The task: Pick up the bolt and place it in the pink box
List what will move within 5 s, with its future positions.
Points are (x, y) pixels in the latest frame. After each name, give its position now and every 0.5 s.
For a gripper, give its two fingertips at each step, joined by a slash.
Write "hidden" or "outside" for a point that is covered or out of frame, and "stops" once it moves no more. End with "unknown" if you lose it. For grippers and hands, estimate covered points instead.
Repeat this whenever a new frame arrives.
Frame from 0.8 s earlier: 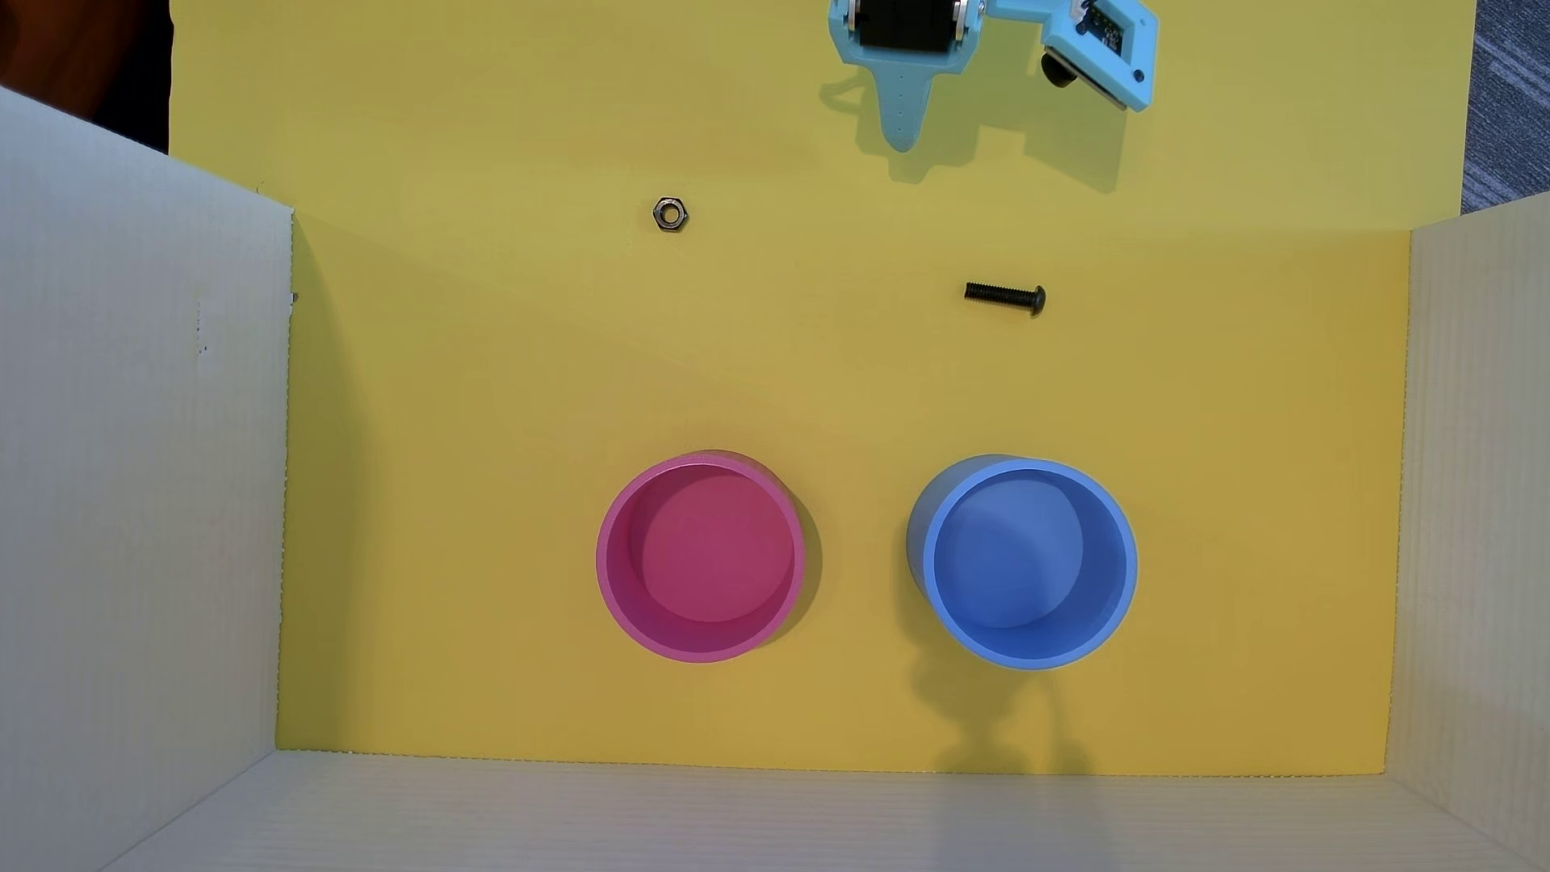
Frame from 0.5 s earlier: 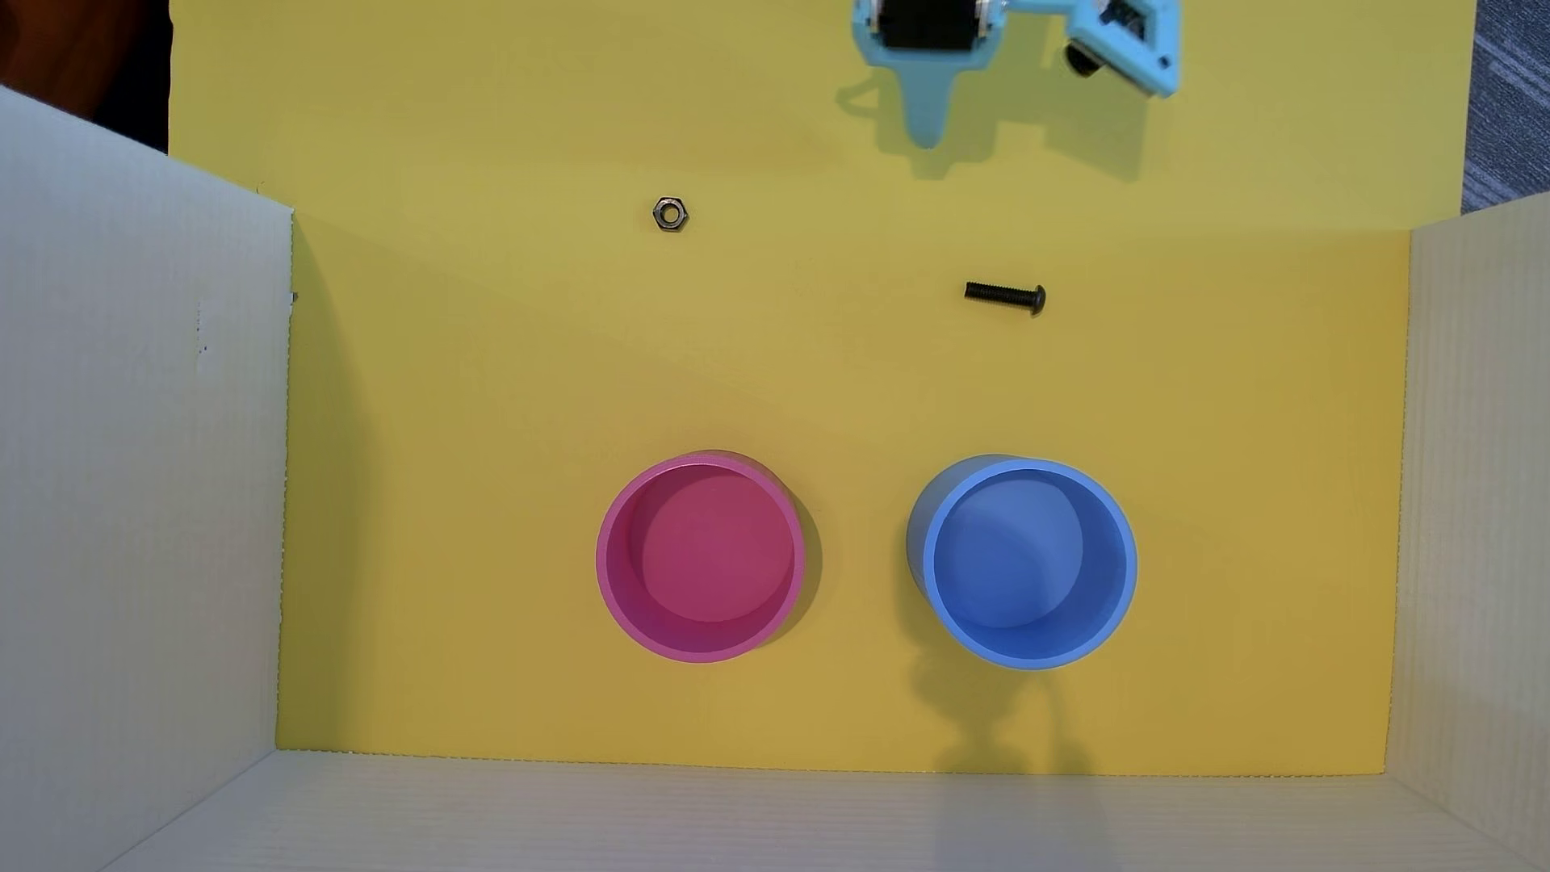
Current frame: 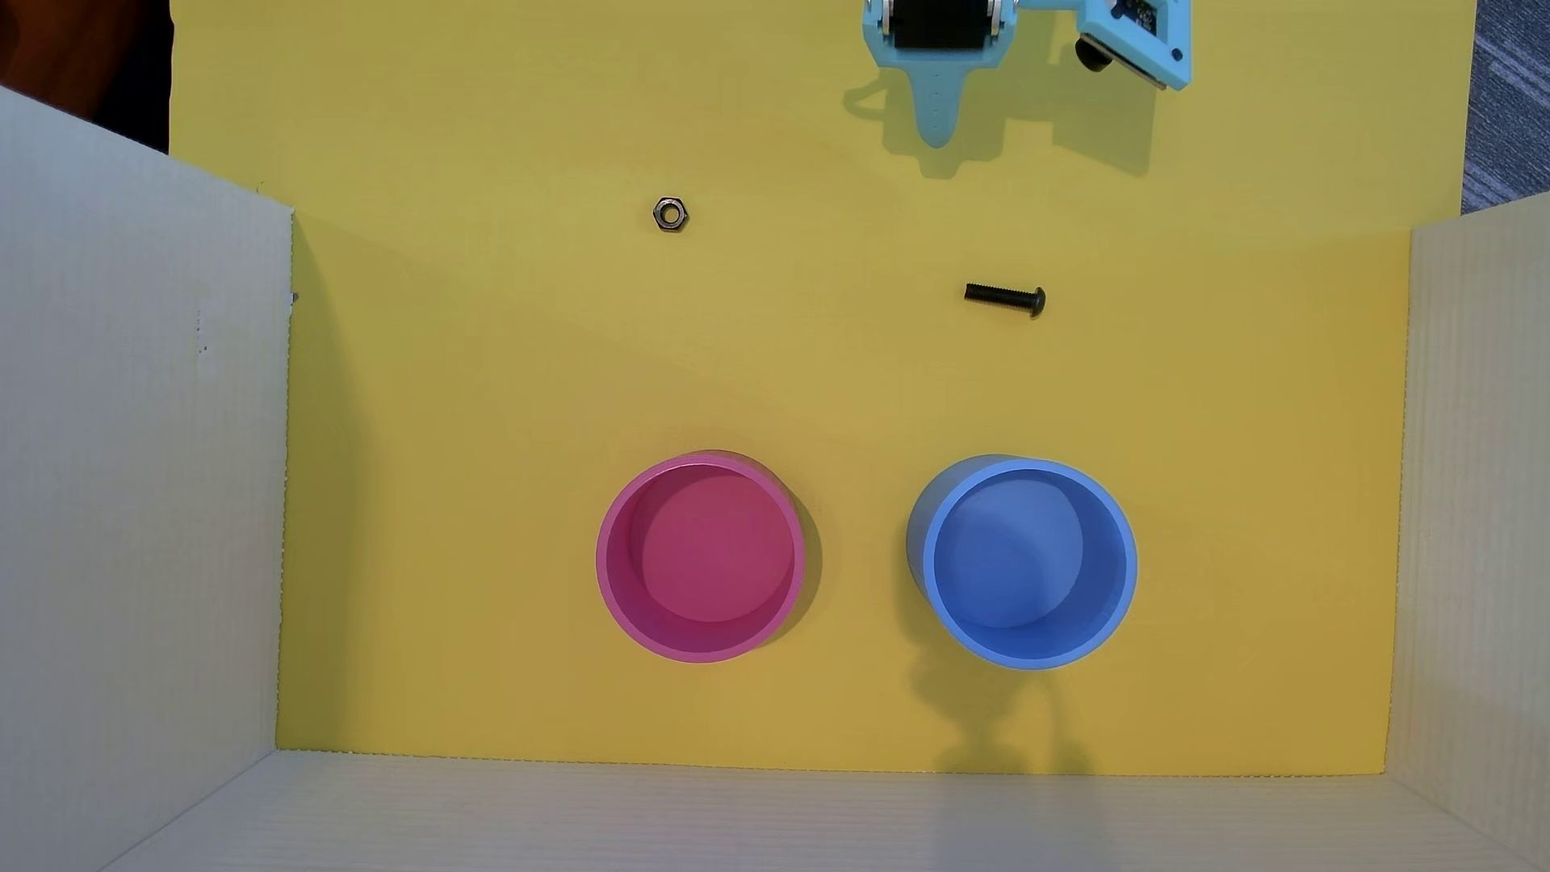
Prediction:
black bolt: (1005, 298) (1005, 298) (1005, 298) (1005, 298) hidden hidden hidden hidden hidden (816, 453) (763, 481)
gripper: (929, 130)/(929, 131) (929, 130)/(930, 131) (956, 149)/(956, 150) (972, 139)/(972, 142) (963, 219)/(963, 235) (1031, 260)/(1036, 314) (1006, 251)/(1007, 306) (998, 261)/(998, 296) (965, 303)/(964, 309) (863, 393)/(861, 399) (743, 546)/(739, 553)

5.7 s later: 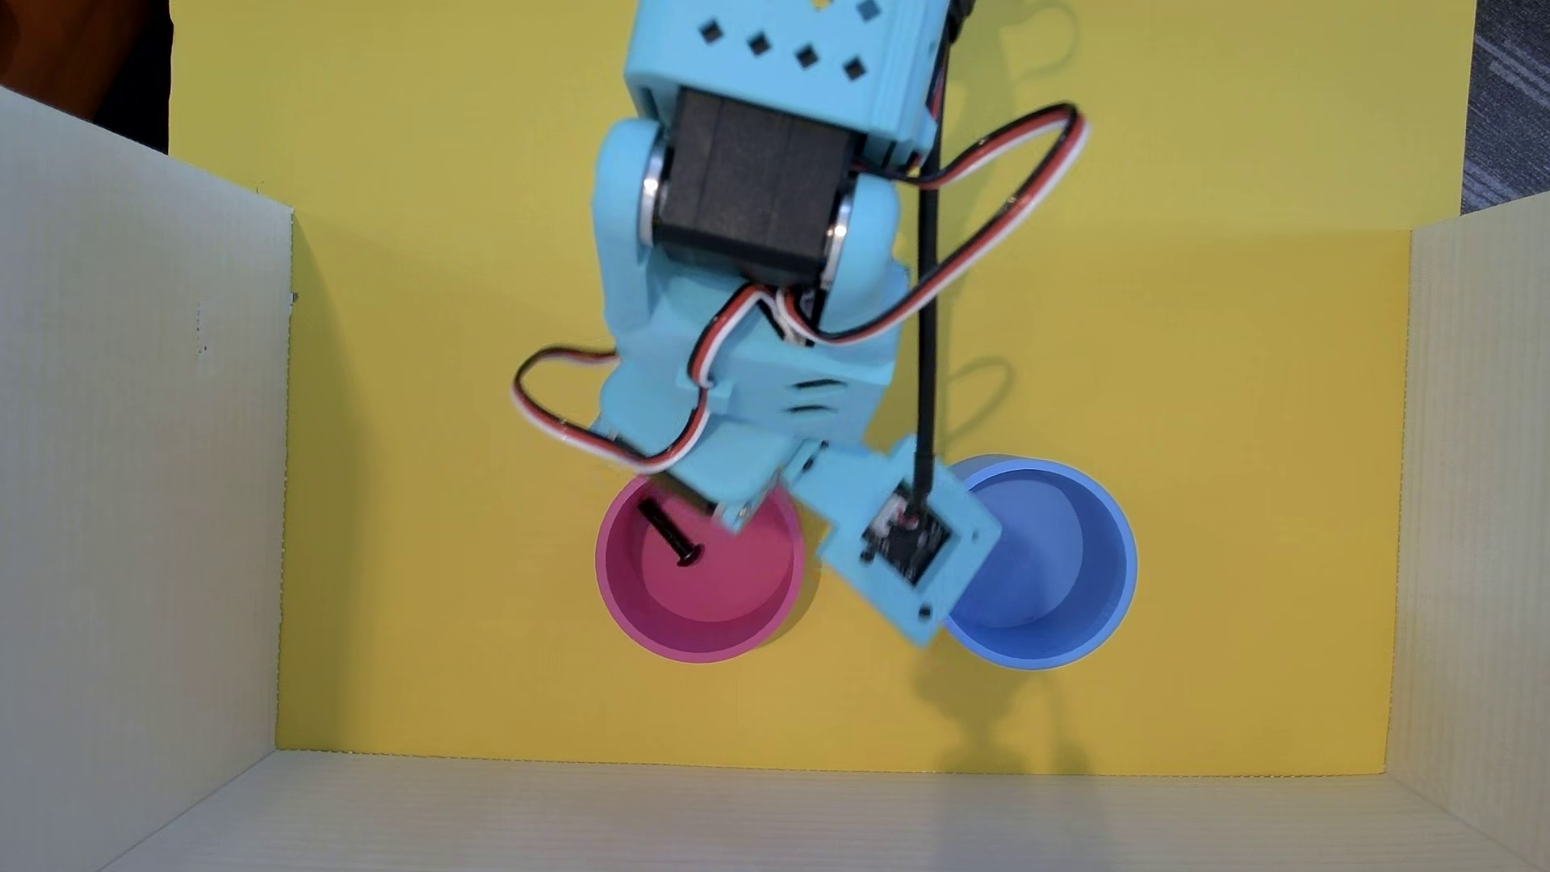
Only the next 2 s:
black bolt: (669, 530) (688, 511) (700, 497) stops
gripper: (752, 470)/(743, 487) (801, 336)/(801, 336) (873, 270)/(873, 270) (938, 162)/(938, 163) (920, 121)/(920, 121)

